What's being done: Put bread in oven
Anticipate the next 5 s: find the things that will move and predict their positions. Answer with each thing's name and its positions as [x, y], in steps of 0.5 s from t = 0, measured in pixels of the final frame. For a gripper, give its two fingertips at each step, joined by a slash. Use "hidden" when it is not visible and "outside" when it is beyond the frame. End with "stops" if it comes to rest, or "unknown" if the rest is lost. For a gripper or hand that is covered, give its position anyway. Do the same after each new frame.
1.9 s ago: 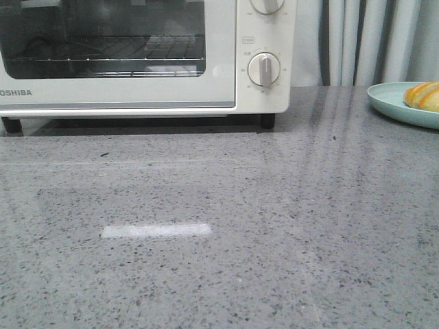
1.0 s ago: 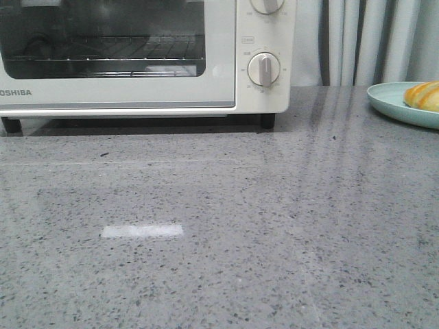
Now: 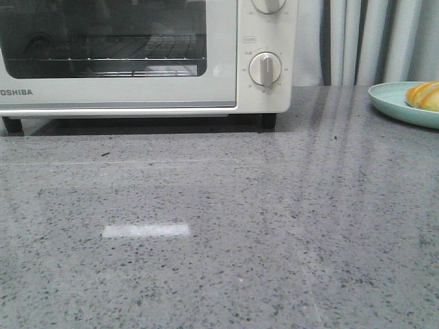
oven door with glass window: [114, 45] [114, 45] [114, 46] [112, 48] [111, 50] [108, 86] [106, 138] stops

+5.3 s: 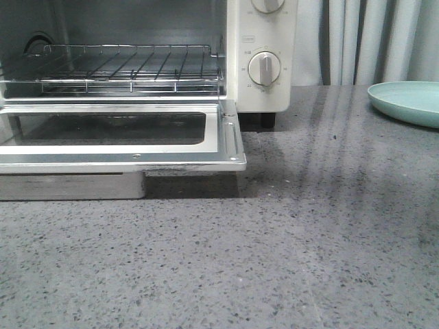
right gripper: outside outside [121, 62]/[154, 60] [97, 53]/[164, 55] outside outside outside outside outside outside outside

